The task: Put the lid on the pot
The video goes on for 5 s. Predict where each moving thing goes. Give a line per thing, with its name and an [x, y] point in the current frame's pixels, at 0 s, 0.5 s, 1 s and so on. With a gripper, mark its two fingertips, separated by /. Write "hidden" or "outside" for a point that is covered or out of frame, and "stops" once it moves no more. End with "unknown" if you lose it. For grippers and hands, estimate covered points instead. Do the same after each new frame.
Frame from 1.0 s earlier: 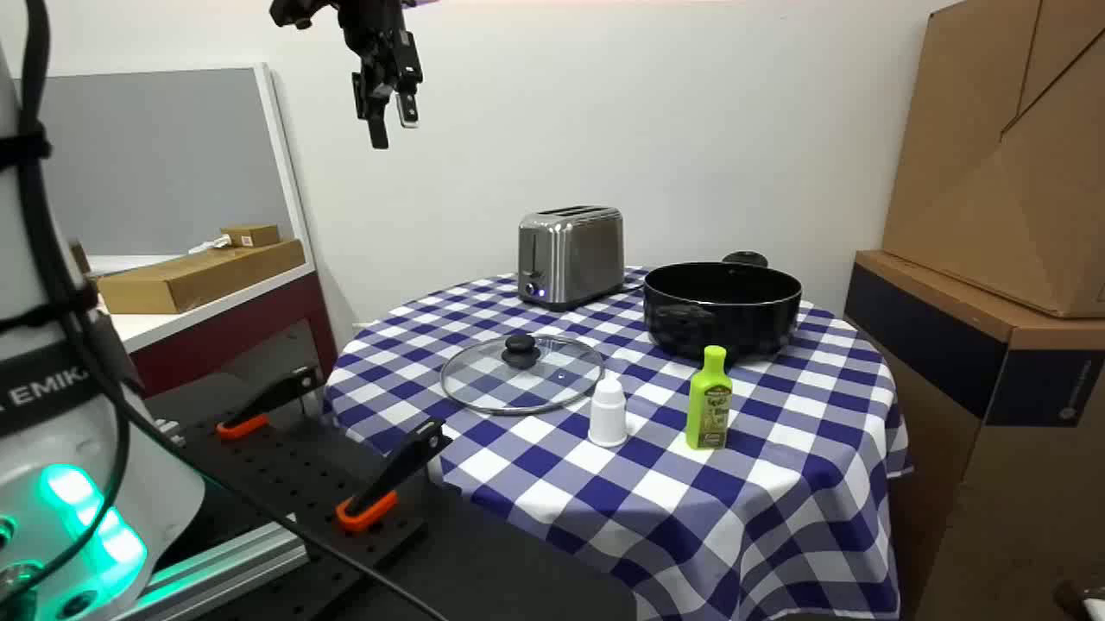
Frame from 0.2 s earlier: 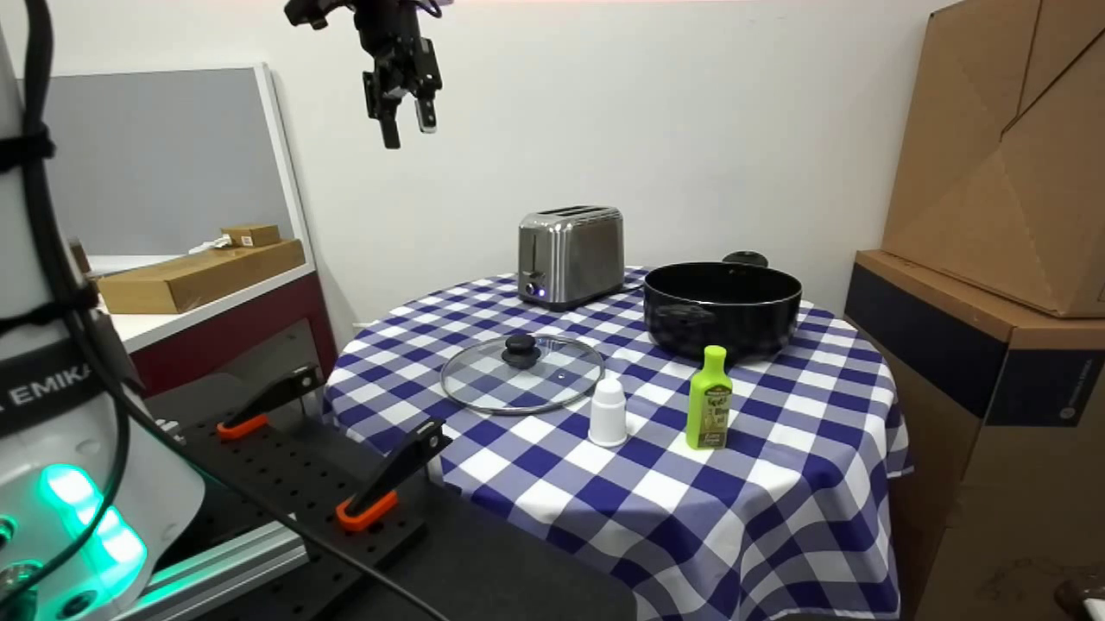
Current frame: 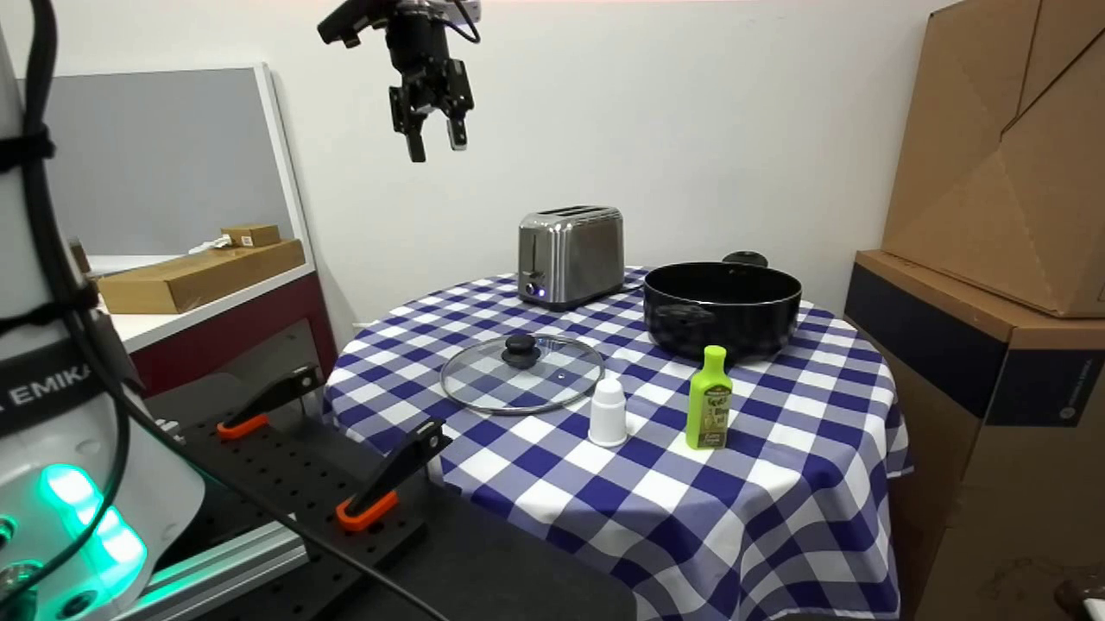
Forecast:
glass lid with black knob: [523, 373] [523, 373] [523, 373] [523, 373] [523, 373] [523, 373] [523, 372] [523, 371] [525, 371] [527, 345] [533, 289]
gripper: [461, 151]/[424, 163] [516, 209]/[471, 217] [542, 255]/[496, 261] [535, 288]/[488, 293] [529, 326]/[483, 329] [534, 340]/[488, 343] [534, 349]/[500, 351] [532, 347]/[508, 349] [533, 347]/[509, 348] [536, 326]/[512, 328] [532, 272]/[506, 275]

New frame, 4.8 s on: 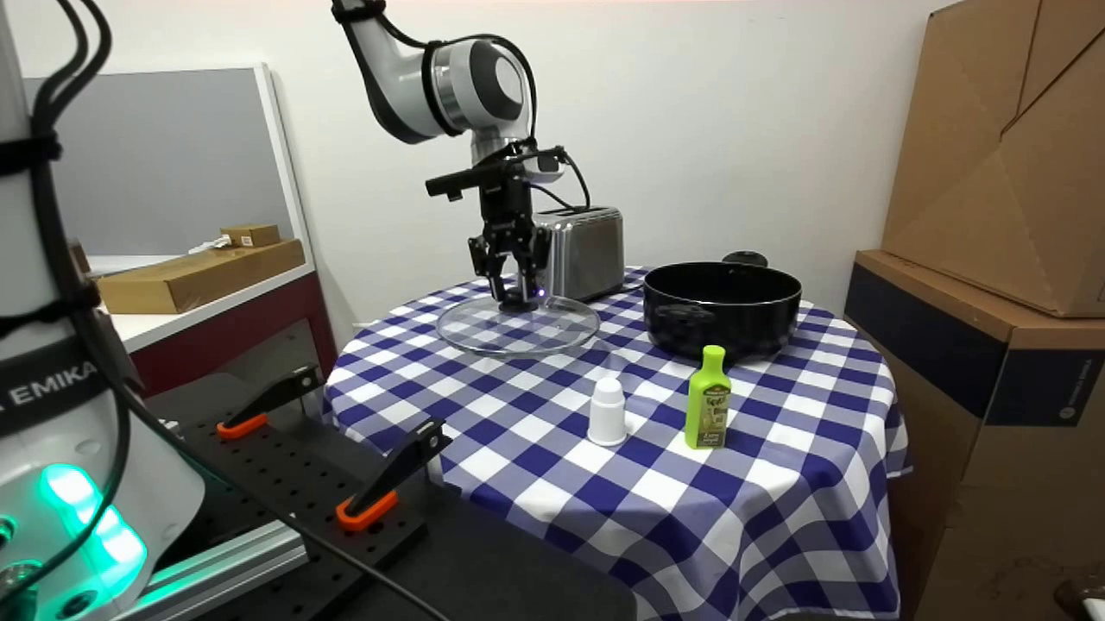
glass lid with black knob: [518, 324] [555, 235] [638, 182] [711, 189] [725, 229] [722, 253] [721, 263] [714, 272] [716, 273] stops
gripper: [529, 300]/[504, 302] [561, 216]/[534, 222] [648, 136]/[619, 147] [730, 161]/[699, 171] [738, 205]/[709, 213] [729, 237]/[702, 243] [730, 241]/[703, 246] [723, 250]/[697, 255] stops

